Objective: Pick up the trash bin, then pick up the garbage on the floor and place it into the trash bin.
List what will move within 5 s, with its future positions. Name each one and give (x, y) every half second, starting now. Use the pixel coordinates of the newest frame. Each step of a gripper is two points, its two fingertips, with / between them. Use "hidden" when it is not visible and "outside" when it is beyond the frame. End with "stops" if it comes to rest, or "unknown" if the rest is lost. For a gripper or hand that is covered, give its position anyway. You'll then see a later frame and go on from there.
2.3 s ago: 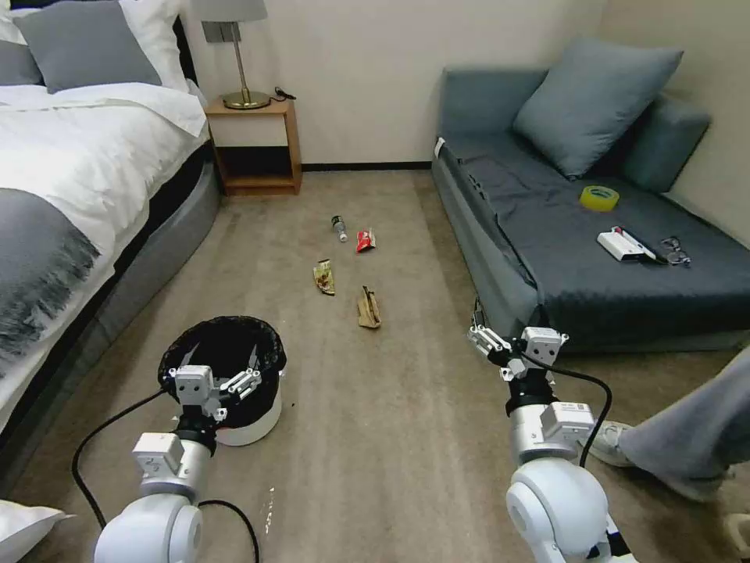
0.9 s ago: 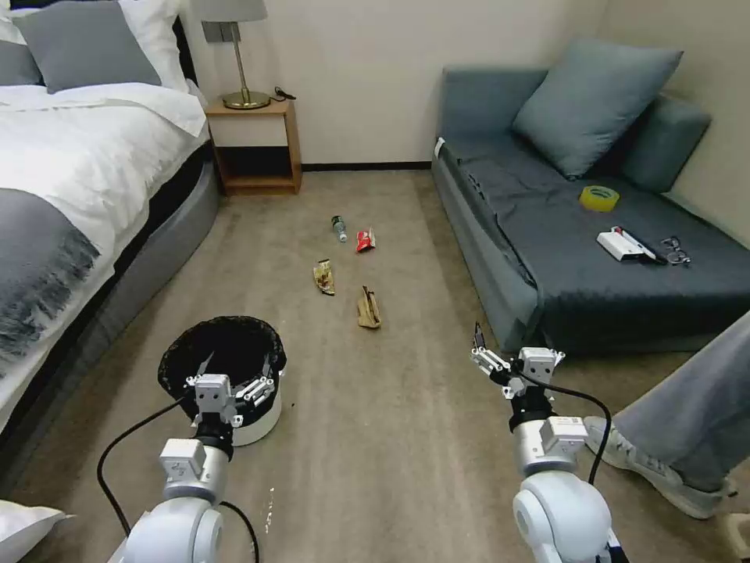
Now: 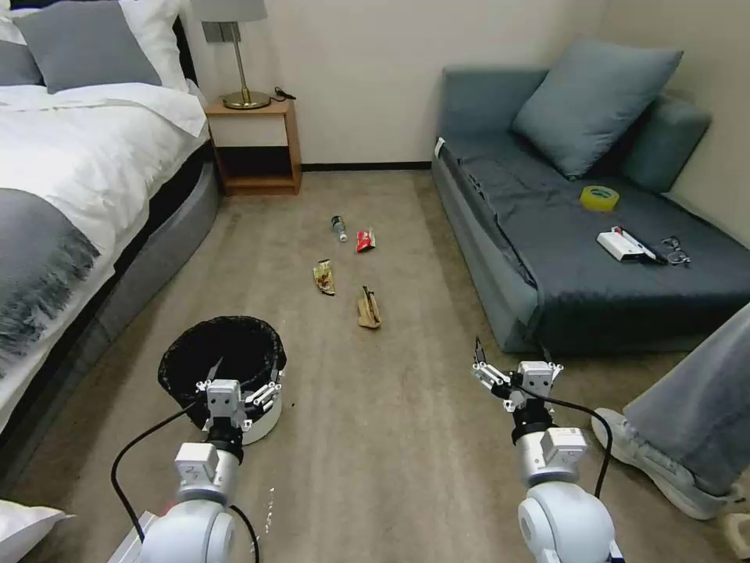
robot's left gripper: (218, 361)/(273, 363) (224, 365)/(278, 366) (231, 369)/(285, 371) (236, 372)/(289, 374) (236, 372)/(289, 374) (250, 375)/(305, 375) (220, 378)/(276, 371) (121, 392)/(176, 364) (138, 390)/(185, 364) (153, 405)/(196, 378) (171, 402)/(194, 386)
robot's right gripper: (536, 336)/(479, 335) (535, 346)/(479, 346) (534, 359)/(479, 360) (533, 369)/(479, 370) (533, 369)/(479, 370) (532, 362)/(473, 364) (540, 357)/(476, 355) stops

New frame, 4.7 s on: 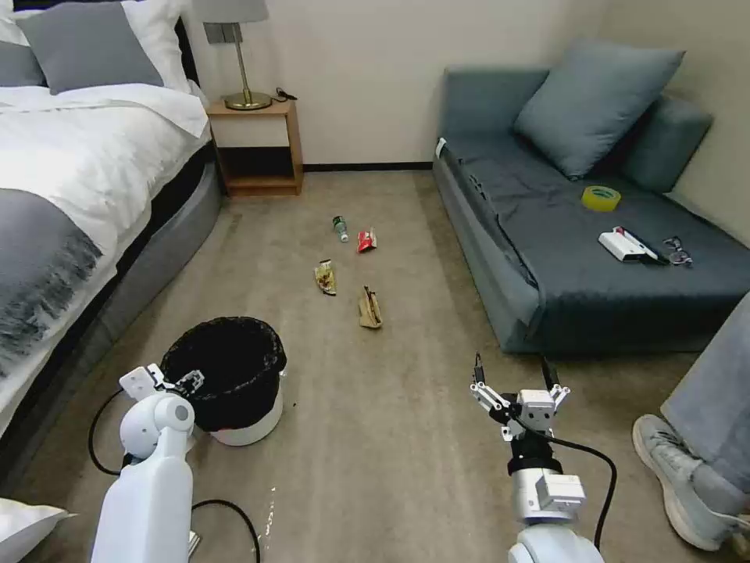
trash bin with black liner: (224, 379) (222, 371) (220, 364) (218, 357) (210, 358) (206, 358) (203, 357) (200, 357) (198, 359) (201, 364) (200, 365)
brown paper bag: (368, 308) (368, 308) (368, 308) (368, 308) (369, 311) (369, 332) (368, 380) (366, 438) (367, 459) stops
yellow snack wrapper: (325, 277) (325, 277) (325, 277) (325, 277) (325, 279) (322, 296) (315, 332) (306, 375) (305, 391) stops
robot's left gripper: (159, 405)/(197, 380) (177, 401)/(192, 390) (185, 397)/(187, 396) (162, 368)/(163, 367) (145, 370)/(146, 369) (142, 369)/(143, 369) (139, 369)/(140, 369) stops
robot's right gripper: (542, 360)/(480, 358) (543, 358)/(480, 357) (553, 351)/(489, 348) (568, 335)/(504, 328) (571, 333)/(507, 329) (566, 334)/(502, 331) (561, 335)/(498, 333) (556, 334)/(493, 333) (514, 321)/(456, 322) (433, 380)/(387, 385) (391, 435)/(350, 448)

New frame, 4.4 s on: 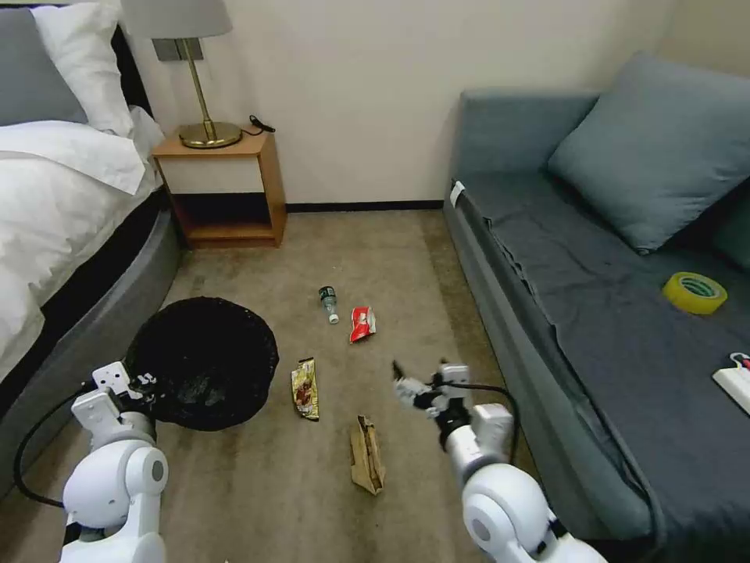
trash bin with black liner: (202, 364) (200, 365) (198, 367) (197, 368) (194, 370) (193, 372) (198, 373) (207, 376) (216, 378) stops
brown paper bag: (367, 456) (367, 456) (367, 456) (367, 456) (368, 456) (368, 453) (347, 439) (294, 411) (240, 383) (227, 380) hidden
robot's left gripper: (139, 371)/(141, 370) (137, 373)/(138, 372) (135, 373)/(137, 372) (133, 376)/(134, 376) (128, 379)/(130, 379) (129, 380)/(130, 379) (132, 380)/(133, 380) (139, 384)/(141, 384) (153, 385)/(155, 385) stops
robot's right gripper: (451, 358)/(402, 358) (397, 429)/(356, 440) (377, 444)/(339, 458) (384, 439)/(349, 456) (380, 447)/(356, 459) (370, 453)/(366, 456) (365, 442)/(365, 442) (327, 337)/(327, 337) (235, 374)/(235, 374) (221, 375)/(204, 382) (251, 357)/(205, 374)

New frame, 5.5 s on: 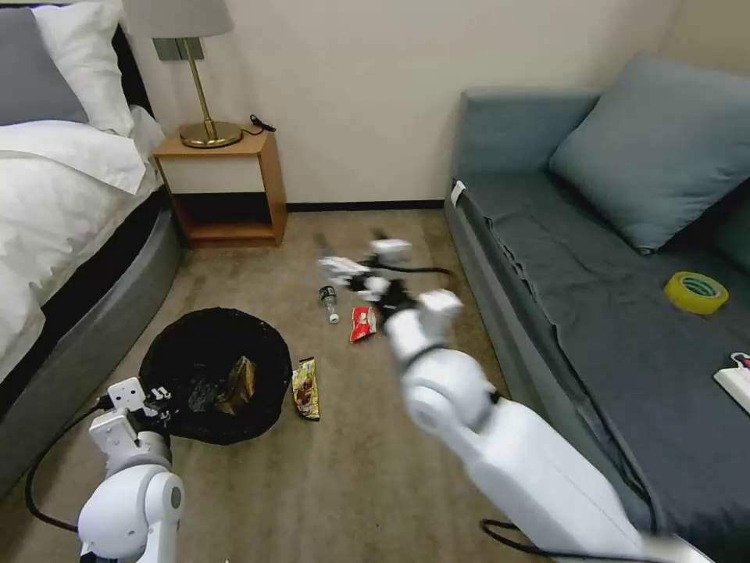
trash bin with black liner: (216, 375) (205, 373) (203, 371) (201, 370) (200, 369) (197, 369) (193, 370) stops
brown paper bag: (236, 386) (226, 384) (225, 382) (223, 381) (221, 380) (218, 380) stops
yellow snack wrapper: (305, 389) (305, 389) (300, 418) (296, 447) (295, 460) stops
robot's left gripper: (153, 383)/(154, 382) (140, 380)/(141, 380) (137, 380)/(138, 380) (135, 380)/(136, 379) (134, 379)/(136, 379) (129, 380)/(130, 380) (126, 382)/(127, 381) stops
robot's right gripper: (369, 234)/(314, 240) (507, 290)/(445, 290) (496, 301)/(435, 302) (486, 302)/(427, 304) (460, 299)/(405, 302) (366, 328)/(322, 337) (340, 417)/(304, 437) (316, 442)/(281, 468) (320, 451)/(287, 478) (319, 454)/(286, 482) (314, 458)/(290, 480)

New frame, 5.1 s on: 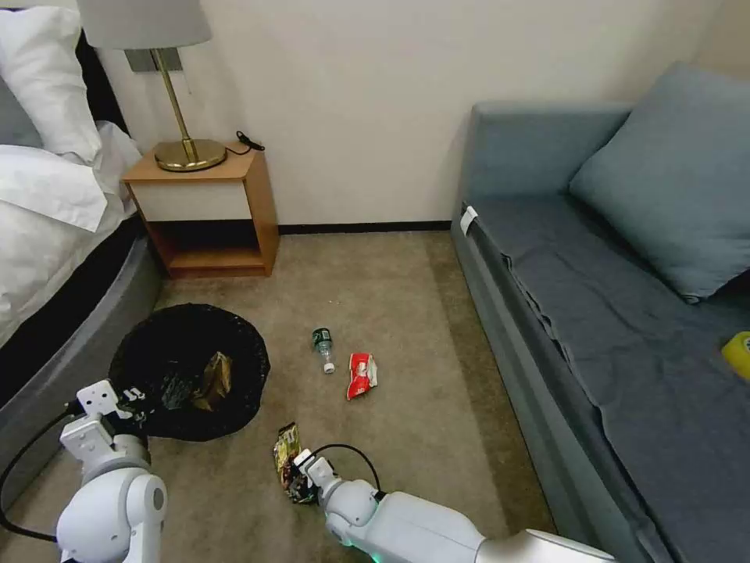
yellow snack wrapper: (292, 463) (292, 463) (299, 455) (320, 444) (341, 433) (343, 433) (343, 433) (342, 432) (341, 431) (342, 429) (343, 425)
robot's right gripper: (313, 459)/(294, 477) (306, 465)/(304, 467) (309, 456)/(309, 456) (324, 427)/(324, 427) (361, 397)/(361, 397) (365, 386)/(363, 388) (344, 414)/(324, 428) (363, 424)/(332, 449) (369, 430)/(341, 455) (361, 435)/(343, 452) (356, 440)/(354, 442)

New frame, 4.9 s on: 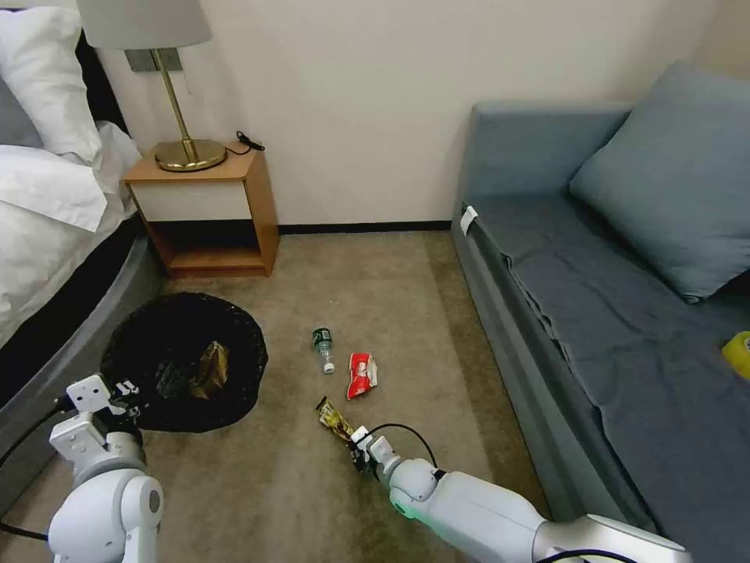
trash bin with black liner: (184, 362) (187, 365) (204, 376) (216, 380) (221, 379) (220, 376) (217, 374) (213, 371) (205, 370) stops
brown paper bag: (209, 371) (212, 374) (225, 386) (237, 389) (244, 387) (244, 385) (242, 382) (239, 379) (232, 378) stops
yellow snack wrapper: (342, 428) (345, 412) (370, 307) (243, 325) (230, 359) (221, 375) (212, 386) (205, 393) (198, 392) stops
robot's left gripper: (116, 375)/(118, 374) (119, 376)/(120, 376) (139, 385)/(140, 384) (154, 389)/(155, 388) (158, 389)/(160, 388) (165, 388)/(166, 387) (157, 383)/(158, 383) (149, 383)/(151, 382) (138, 382)/(140, 382) stops
robot's right gripper: (357, 439)/(352, 444) (354, 434)/(354, 434) (383, 331)/(383, 331) (262, 359)/(262, 359) (248, 390)/(237, 397) (272, 361)/(233, 385) (408, 264)/(358, 280) (495, 298)/(436, 301) (476, 312)/(419, 316) (469, 314)/(413, 318) (441, 313)/(390, 319)

